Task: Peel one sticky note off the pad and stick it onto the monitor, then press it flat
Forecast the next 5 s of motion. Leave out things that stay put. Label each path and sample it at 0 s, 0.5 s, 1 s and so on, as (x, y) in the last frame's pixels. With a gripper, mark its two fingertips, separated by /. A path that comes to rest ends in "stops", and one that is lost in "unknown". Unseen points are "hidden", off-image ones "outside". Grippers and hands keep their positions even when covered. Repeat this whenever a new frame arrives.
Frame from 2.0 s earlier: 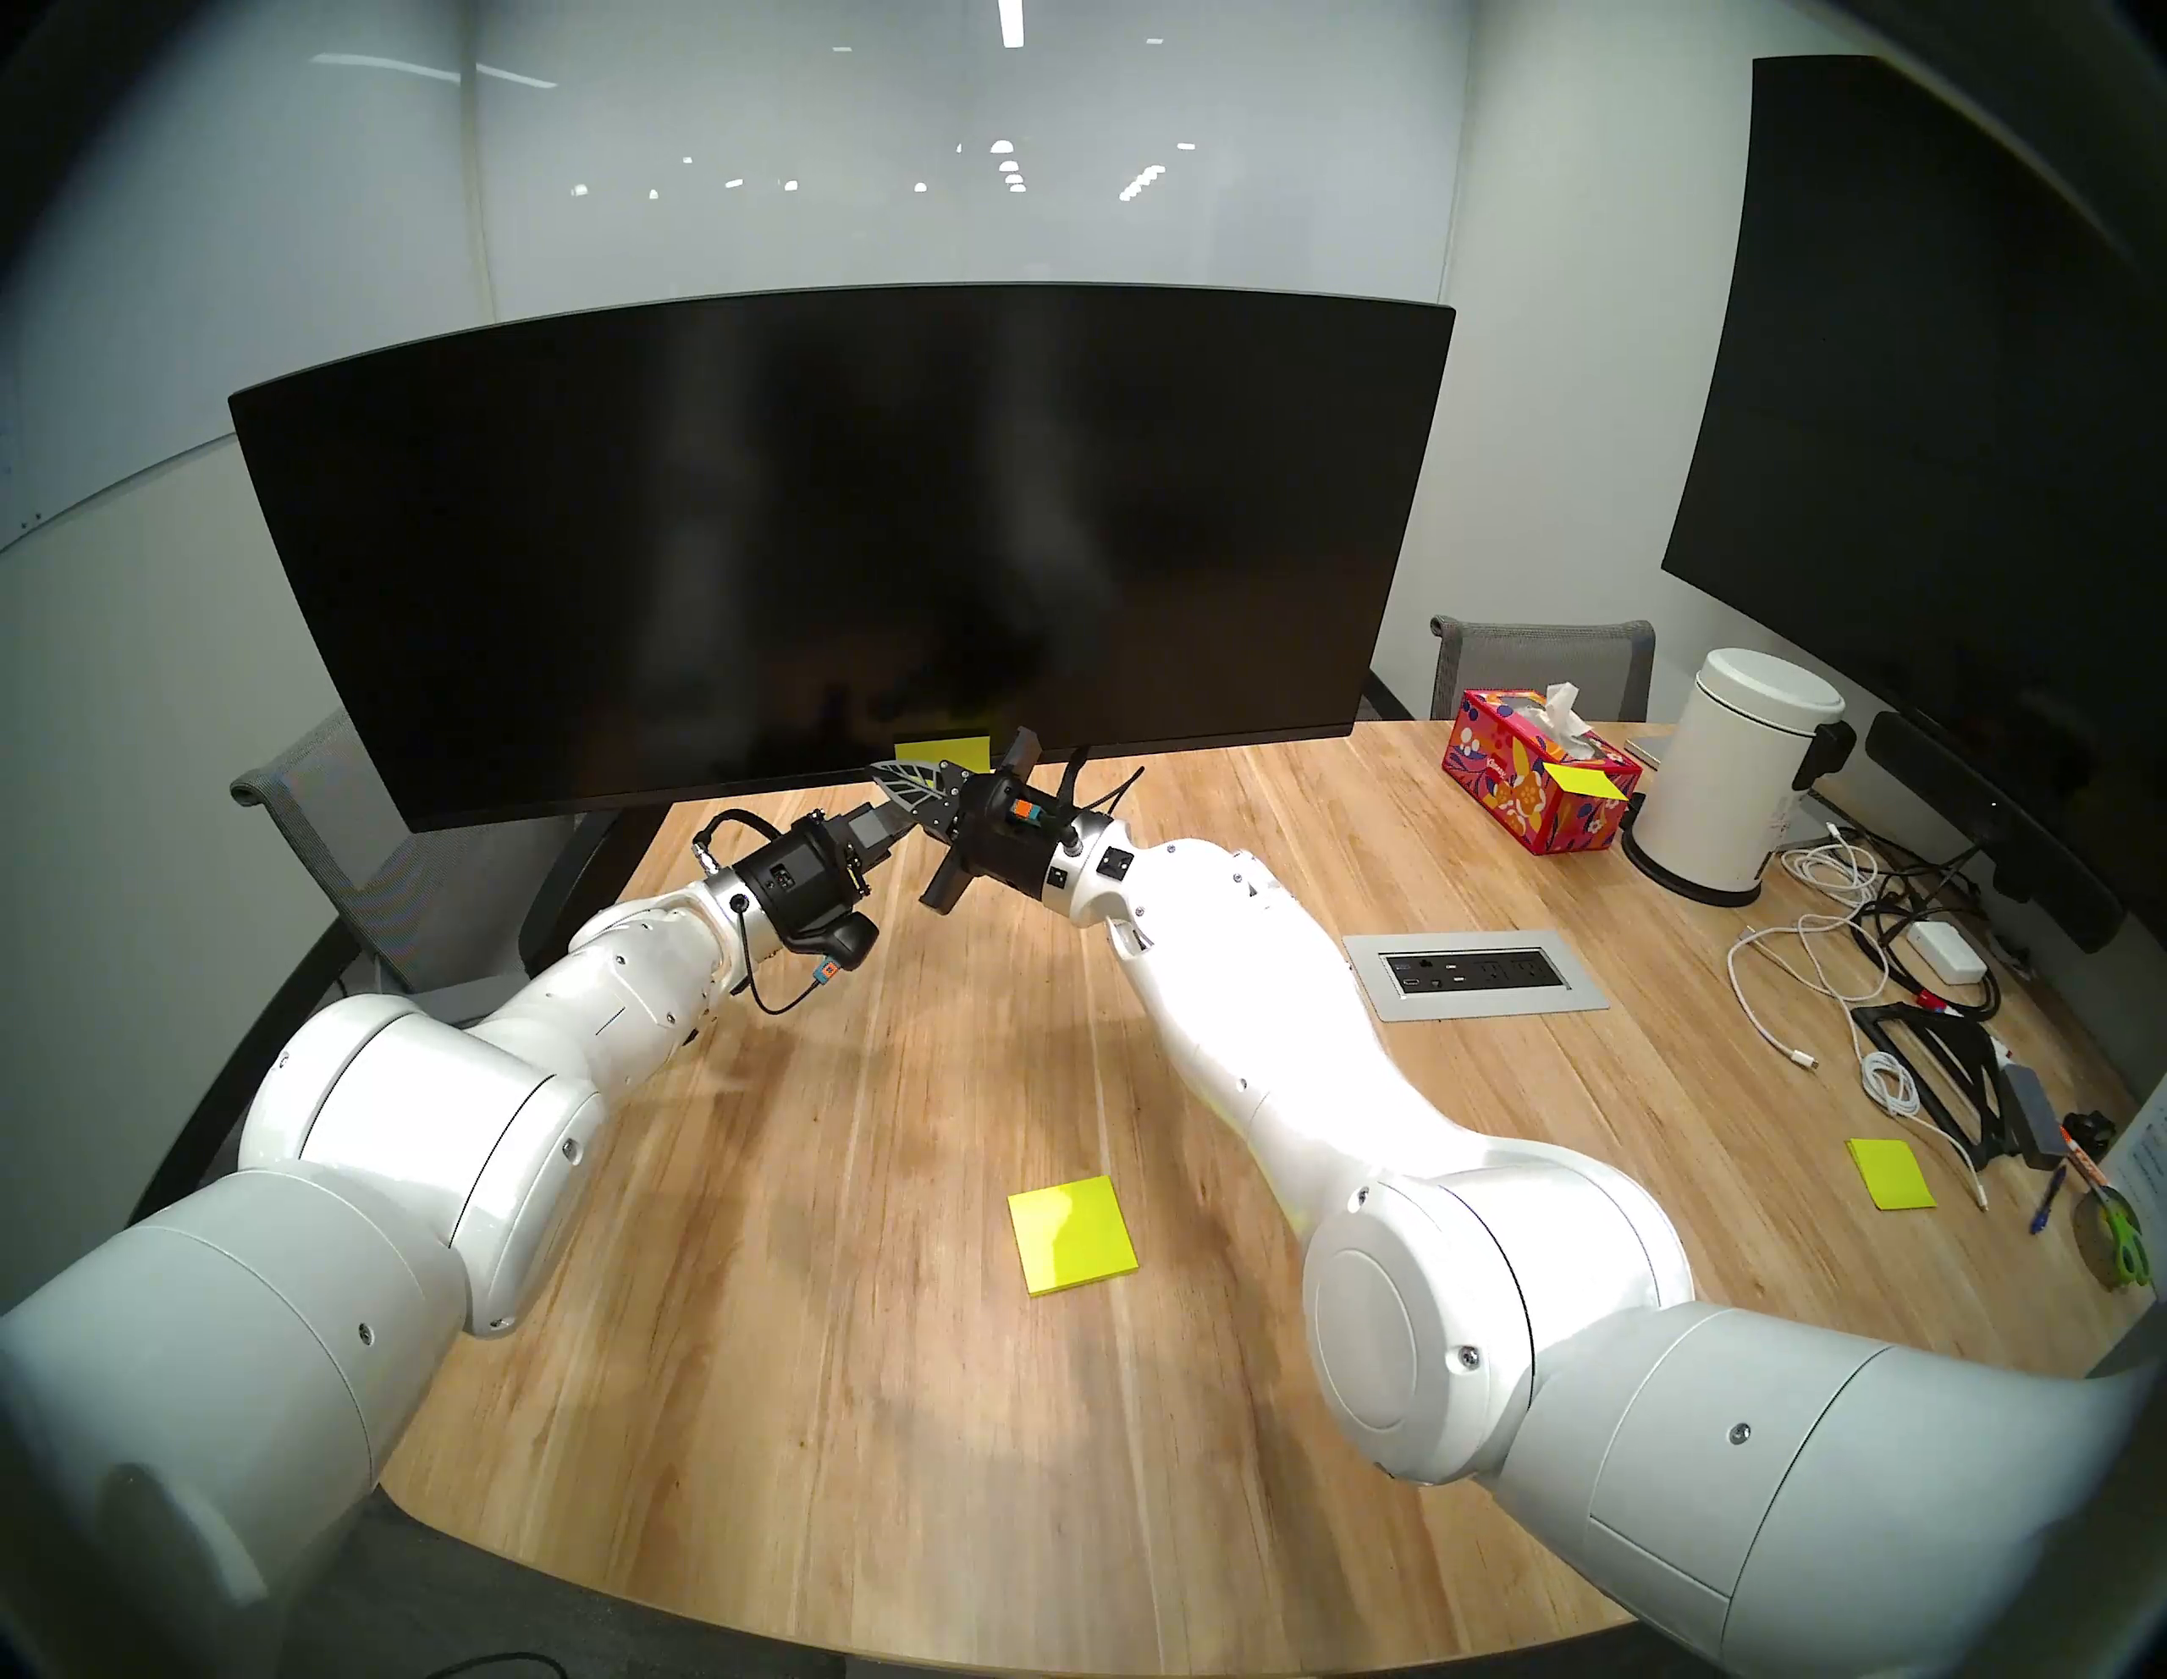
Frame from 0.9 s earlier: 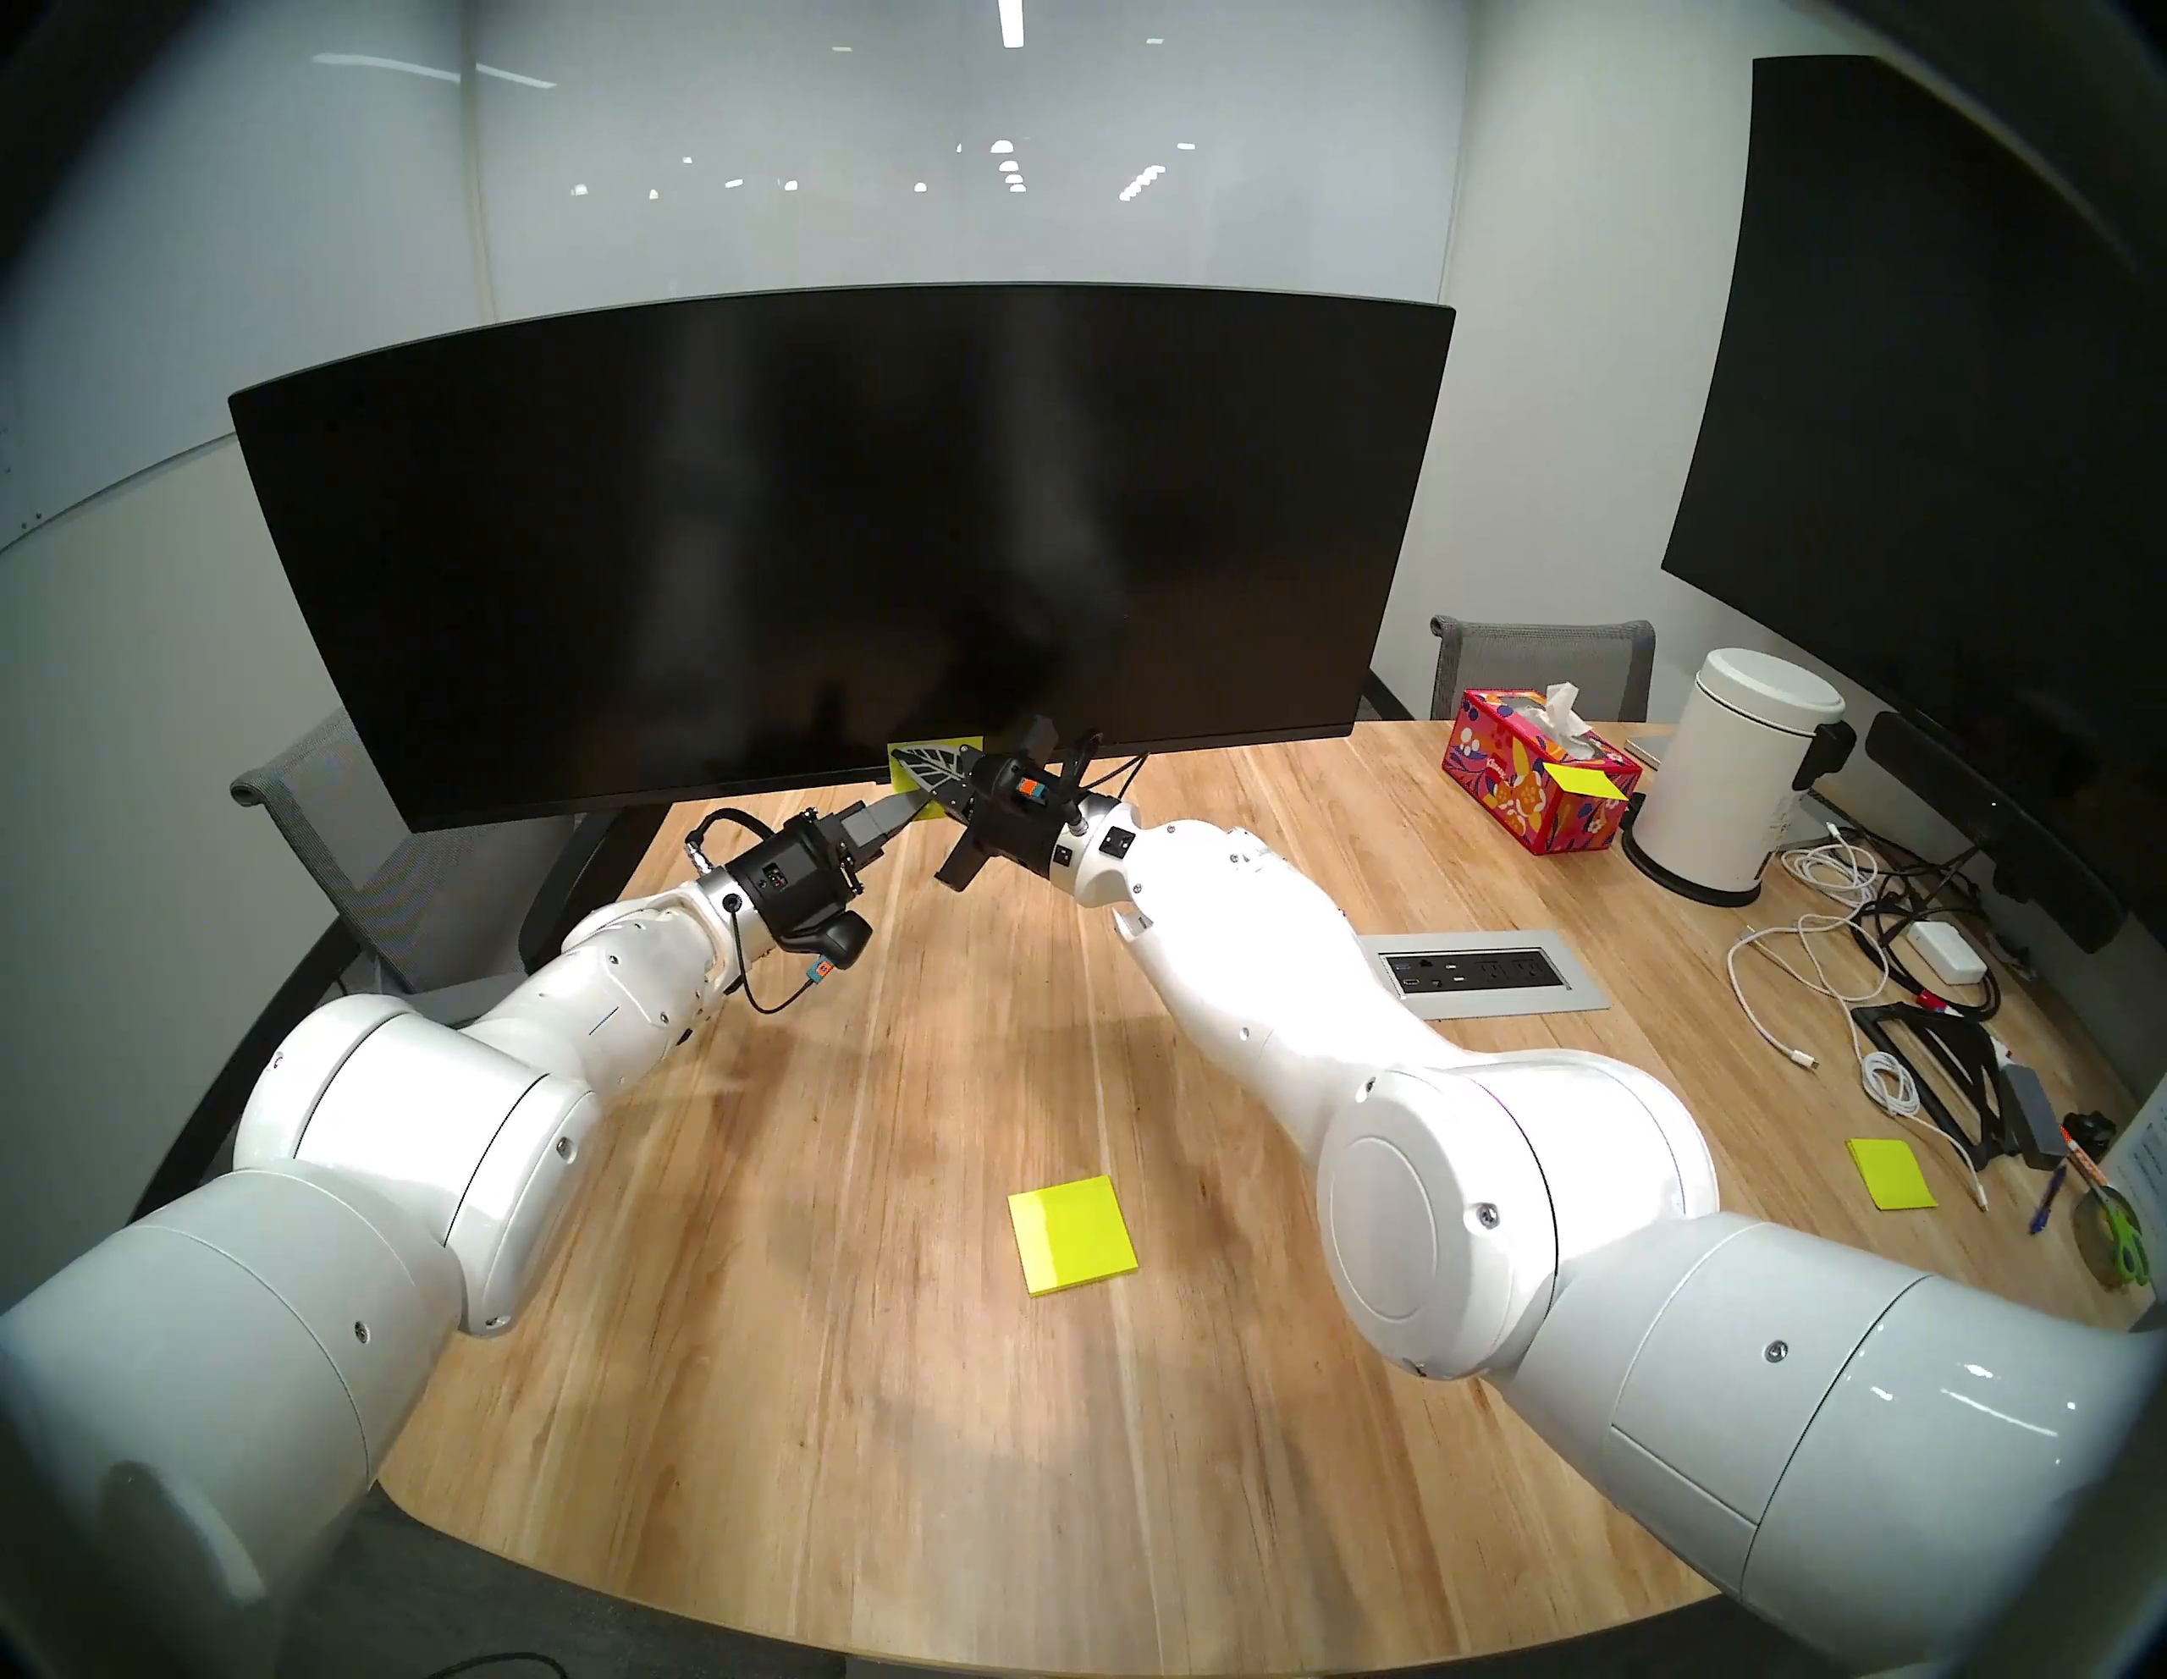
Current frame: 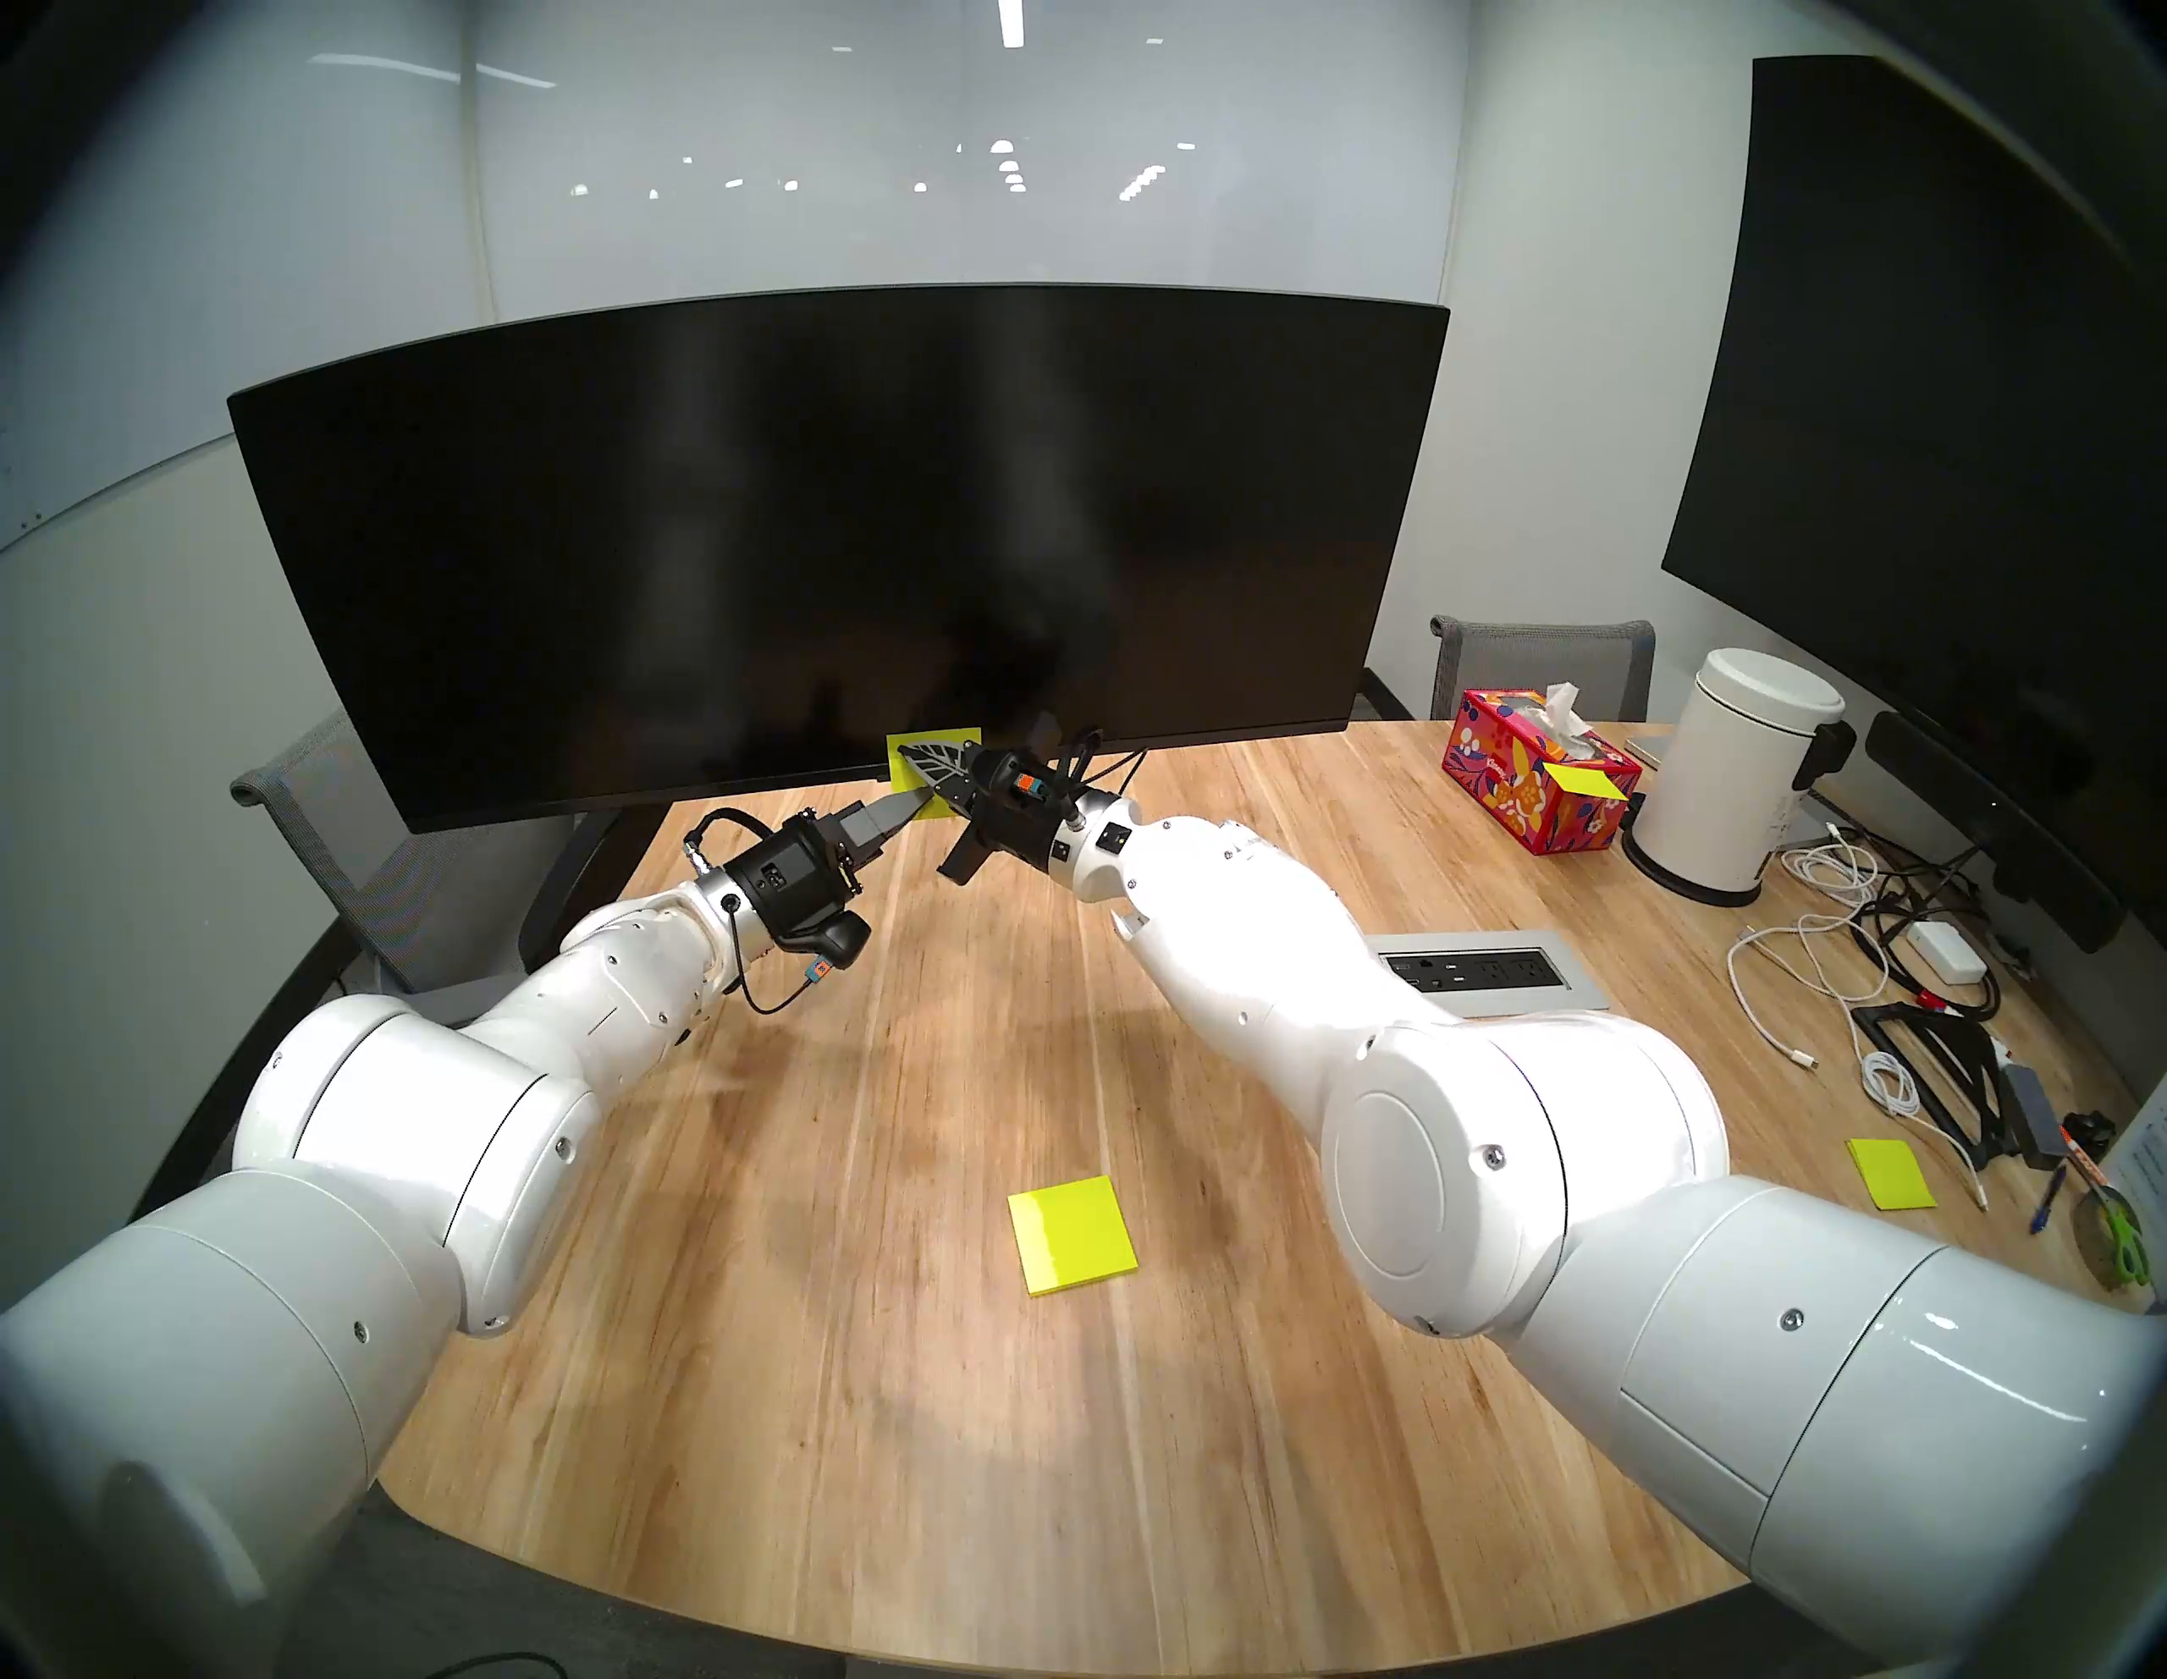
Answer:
robot's left gripper: (929, 787)/(929, 789) (929, 787)/(929, 789) (927, 787)/(926, 788) (920, 786)/(920, 787) (933, 772)/(920, 806) (914, 784)/(913, 817) (900, 837)/(912, 868) (881, 849)/(897, 883) (922, 857)/(940, 901) (987, 849)/(1006, 902) (1037, 844)/(1060, 906)
robot's right gripper: (904, 744)/(902, 747) (907, 743)/(905, 746) (922, 738)/(920, 741) (935, 738)/(933, 741) (940, 735)/(938, 738) (937, 730)/(935, 733) (934, 728)/(932, 731) (931, 730)/(929, 733) (954, 752)/(952, 755) (1008, 770)/(1006, 773) (1072, 785)/(1070, 788)

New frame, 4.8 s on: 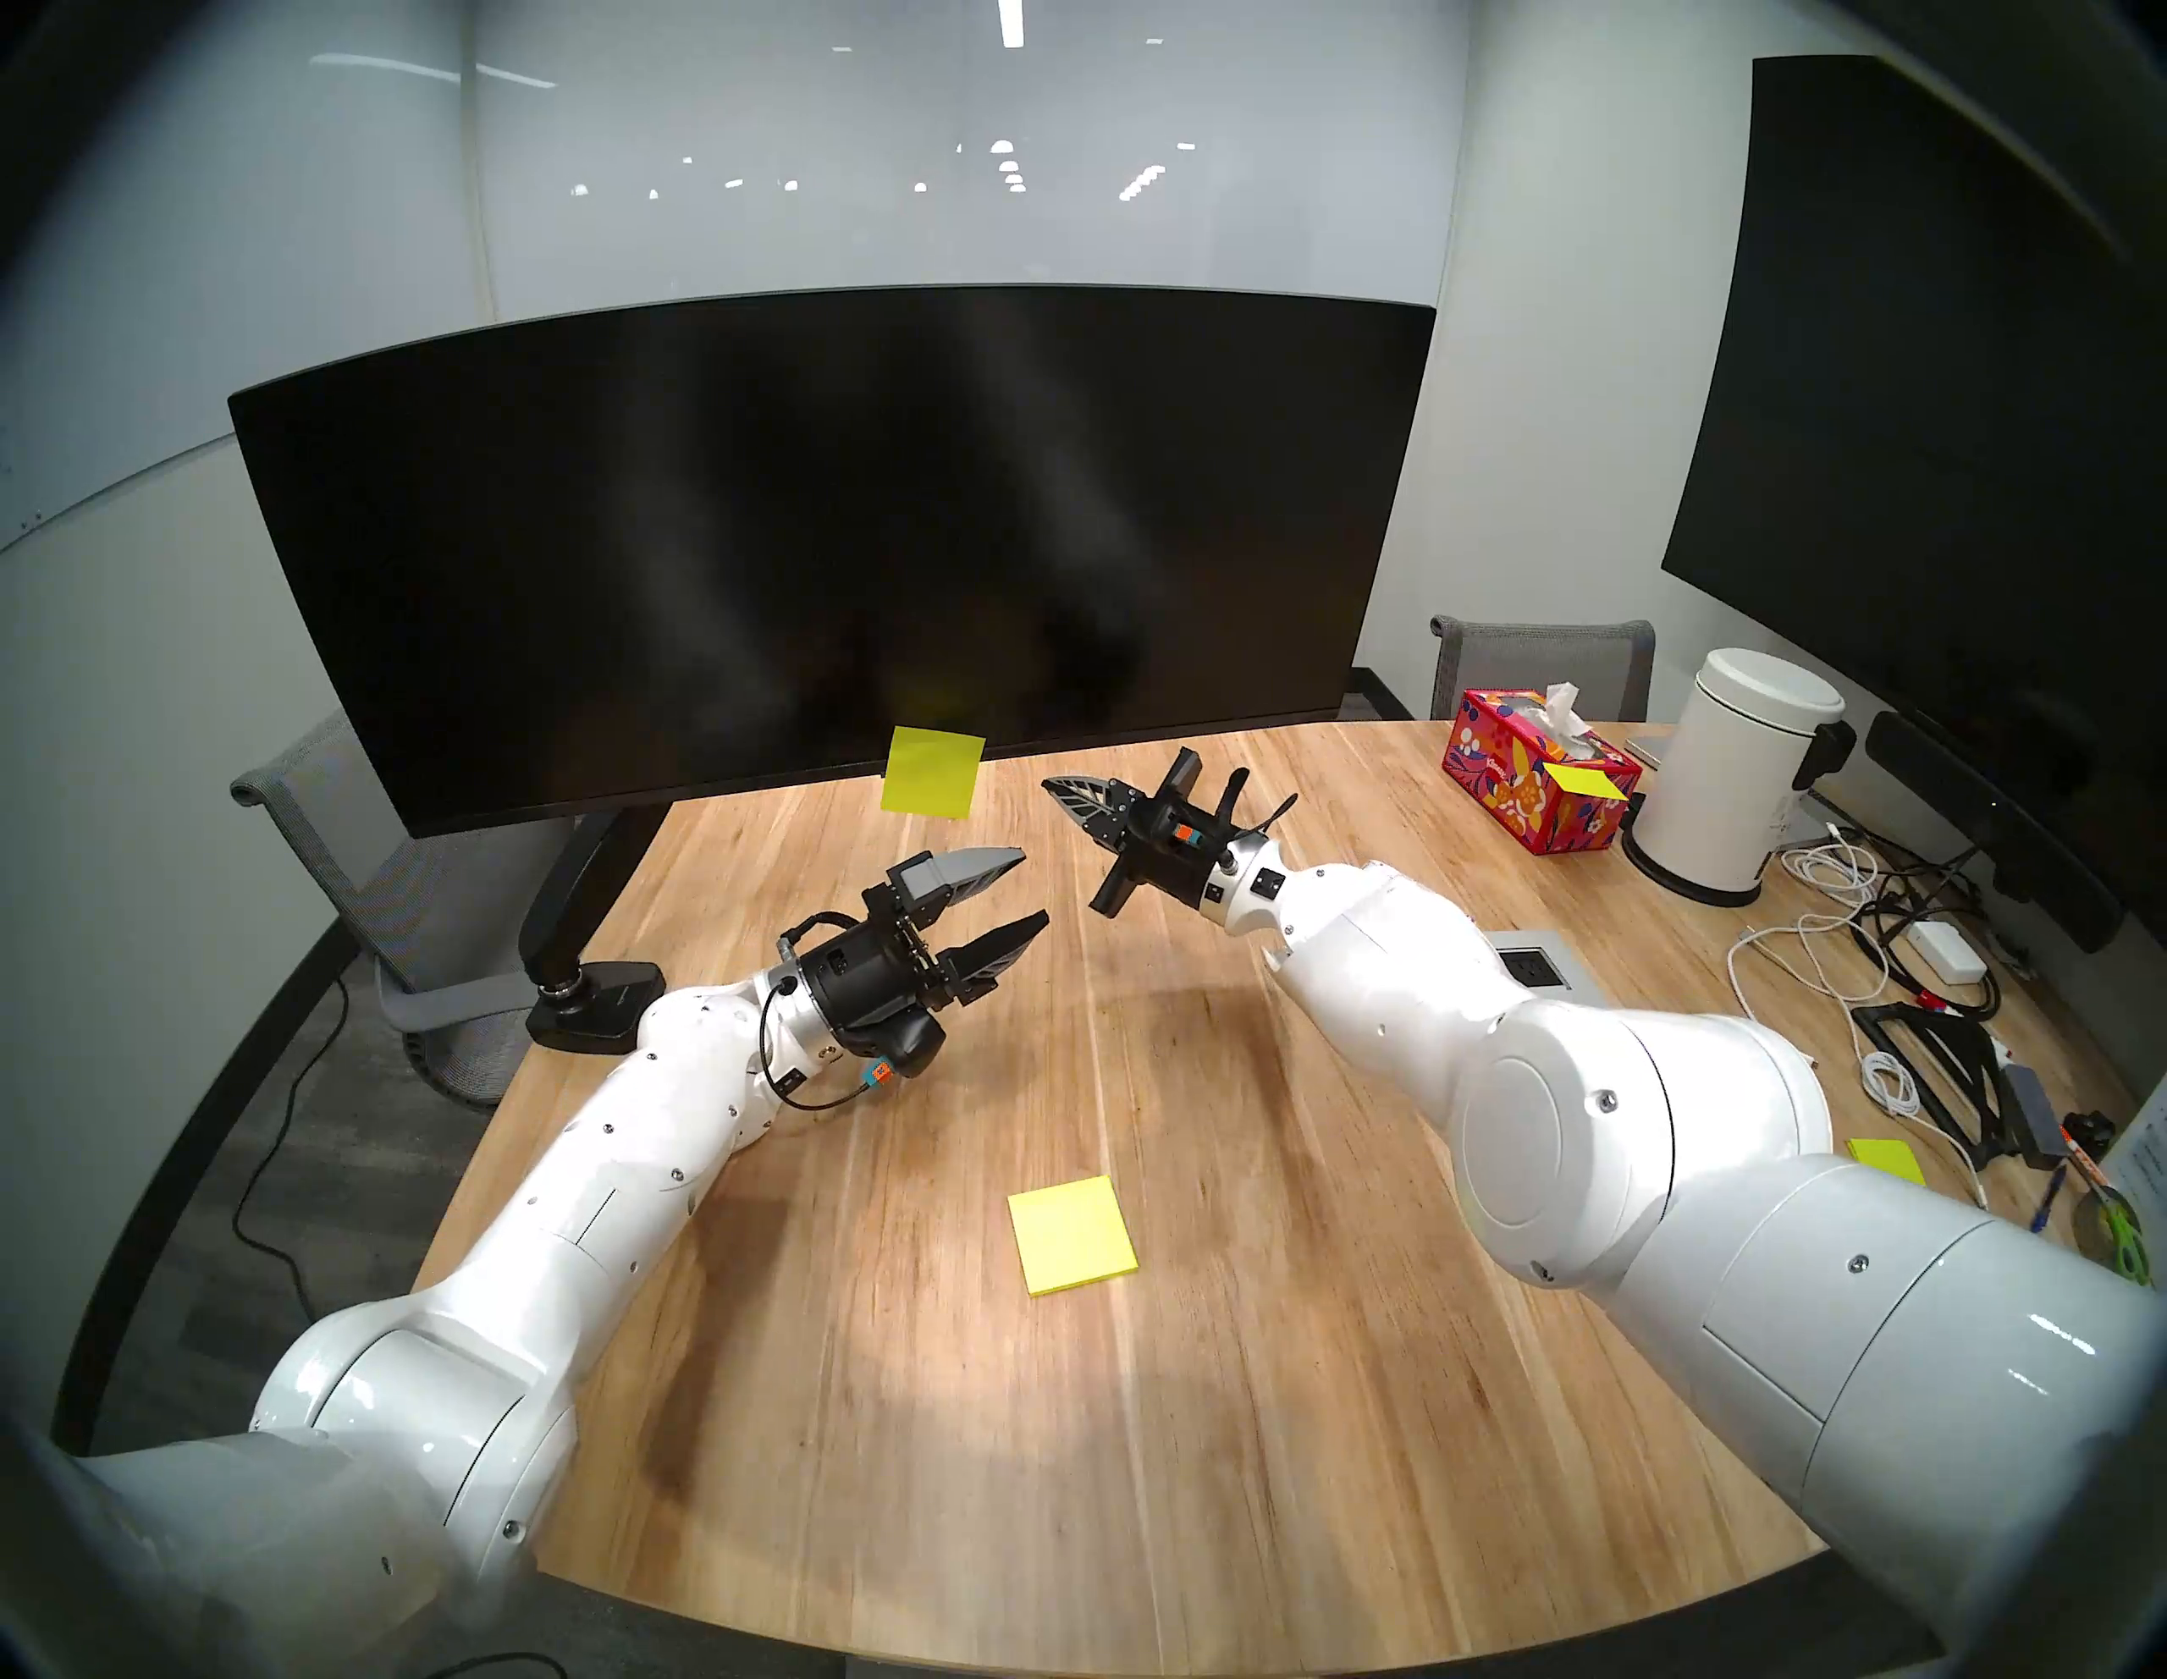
robot's left gripper: (1025, 852)/(1045, 911) (1025, 840)/(1050, 902) (969, 848)/(997, 902) (930, 888)/(953, 930) (915, 924)/(932, 957) (900, 939)/(912, 964) (892, 946)/(904, 965) (886, 948)/(898, 965) (881, 949)/(890, 964) stops
robot's right gripper: (1047, 779)/(1045, 782) (1116, 794)/(1114, 797) (1190, 802)/(1188, 805) (1231, 801)/(1228, 803) (1269, 817)/(1267, 820) (1279, 844)/(1276, 846) (1287, 819)/(1270, 837) (1302, 806)/(1262, 847) (1311, 799)/(1270, 842) (1325, 791)/(1280, 835) (1350, 780)/(1298, 825)

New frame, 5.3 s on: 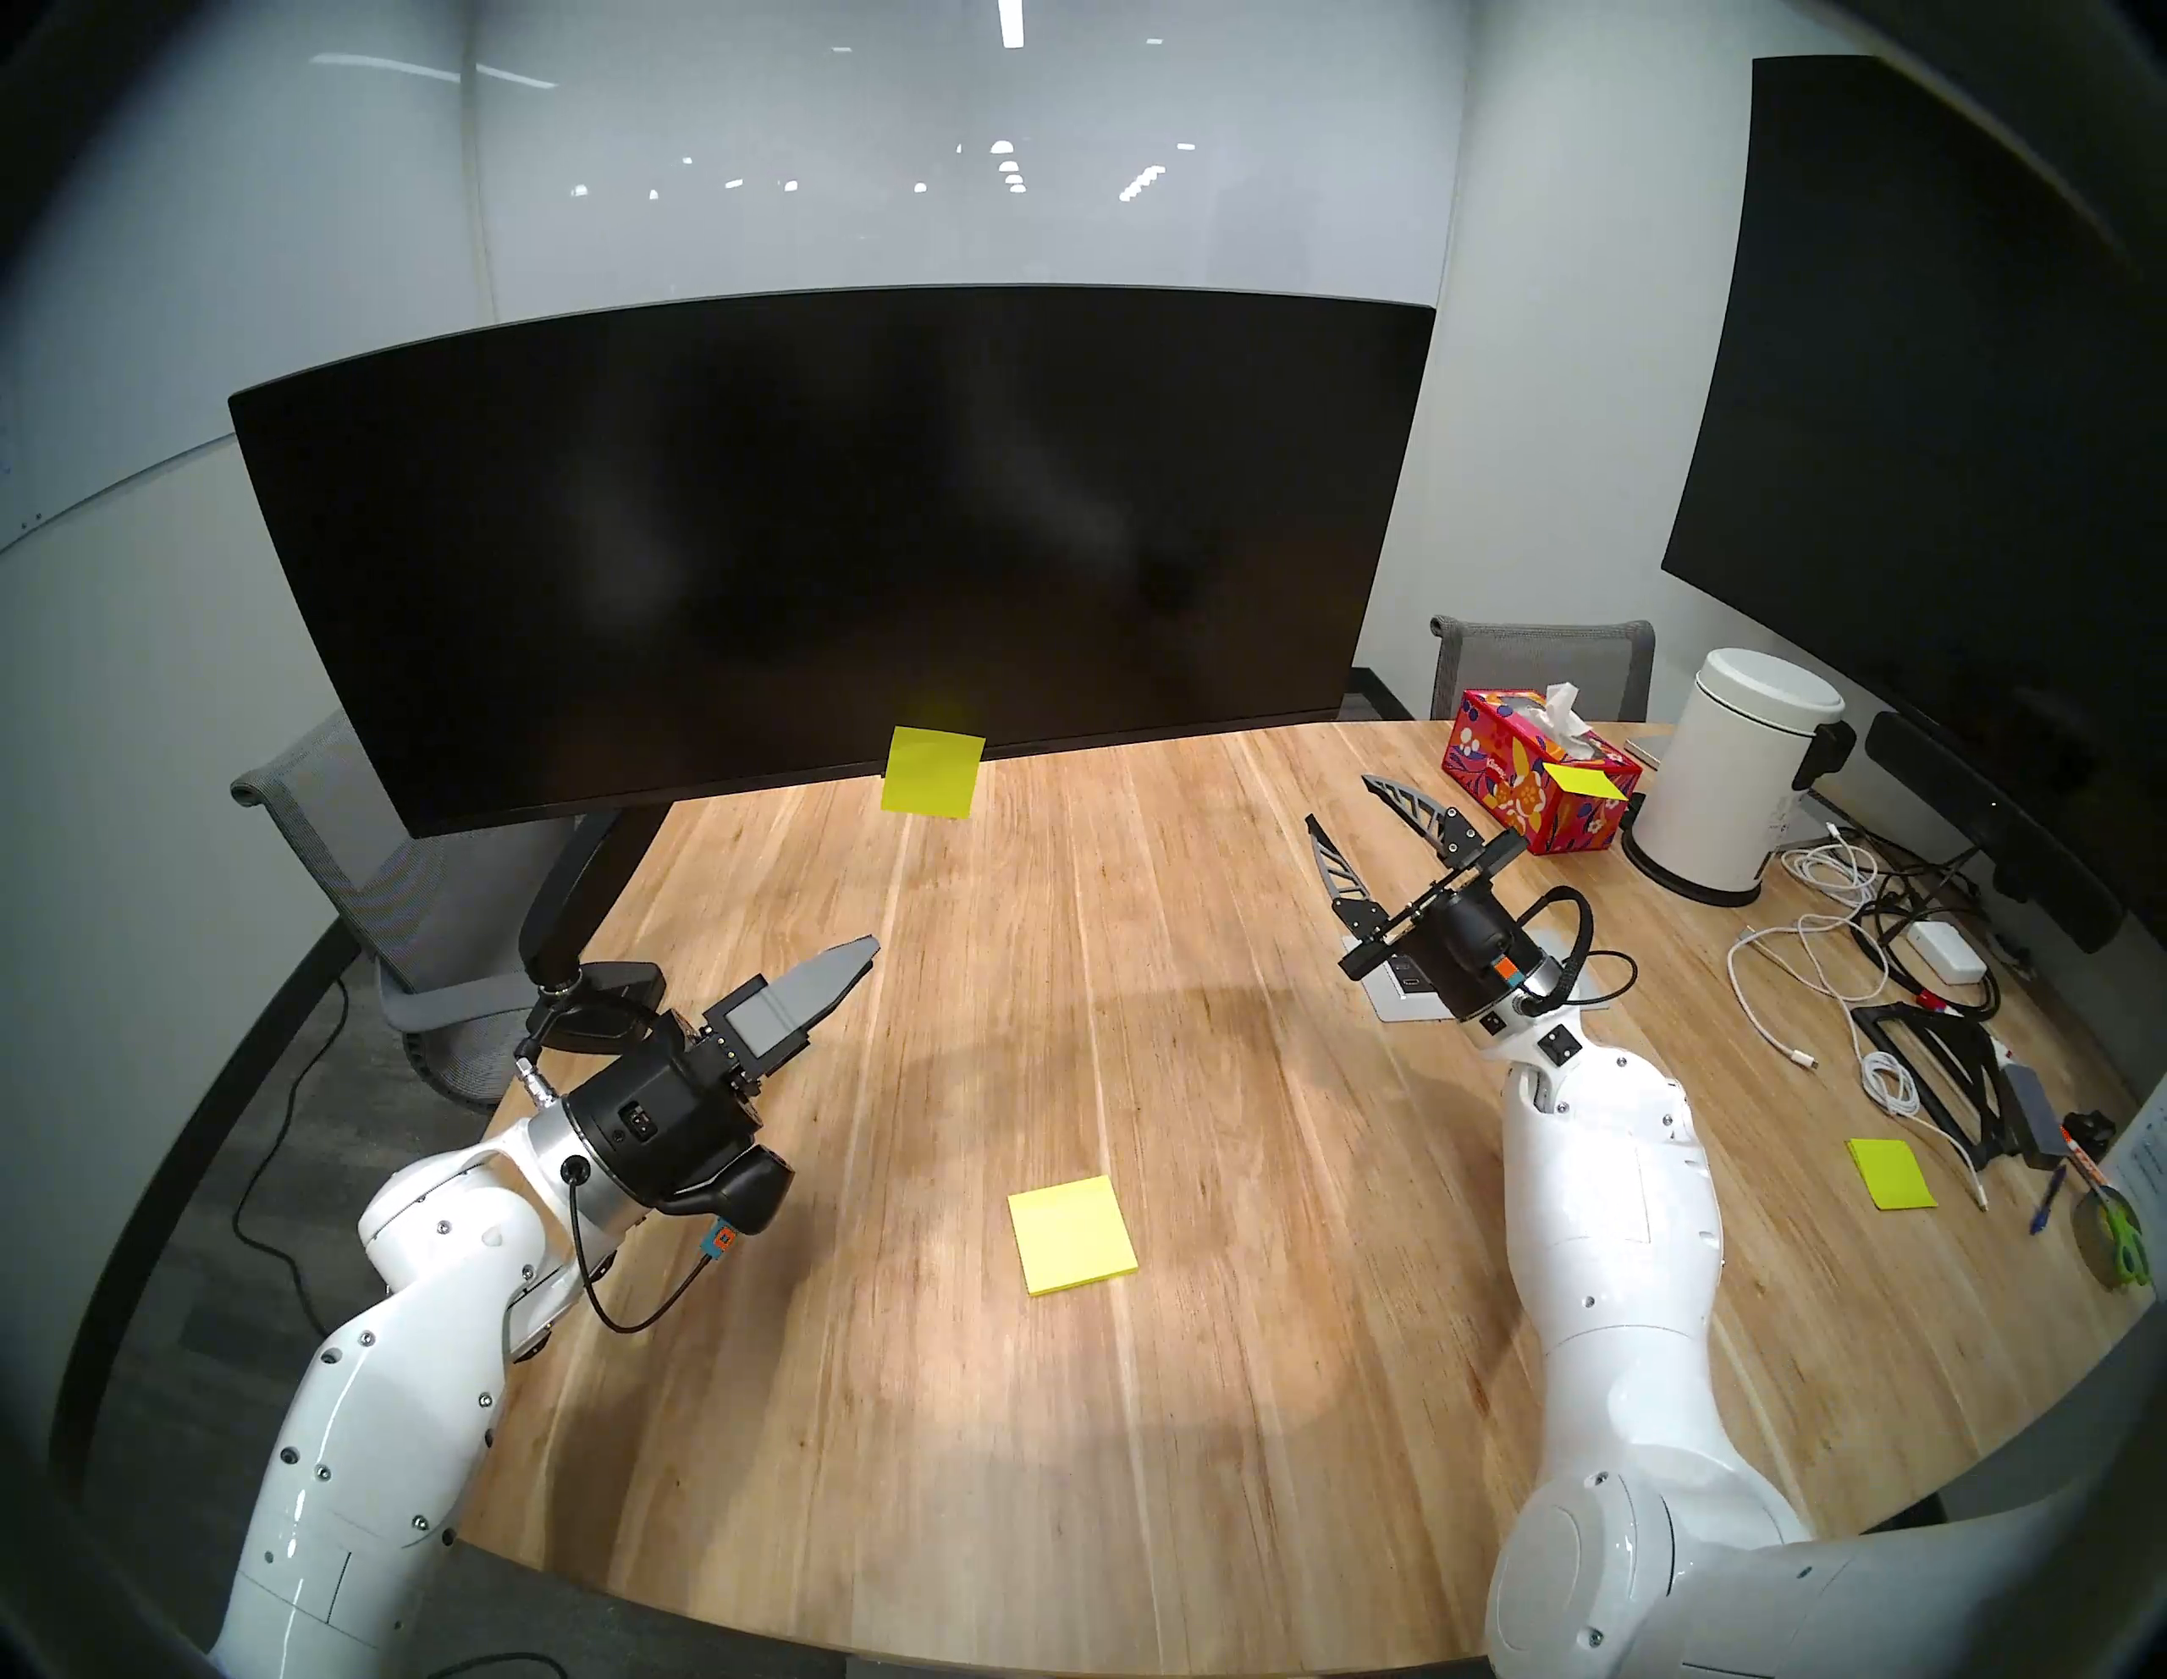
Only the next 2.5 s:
robot's right gripper: (1364, 773)/(1307, 818) (1370, 783)/(1309, 834) (1370, 801)/(1292, 884) (1389, 823)/(1307, 915) stops

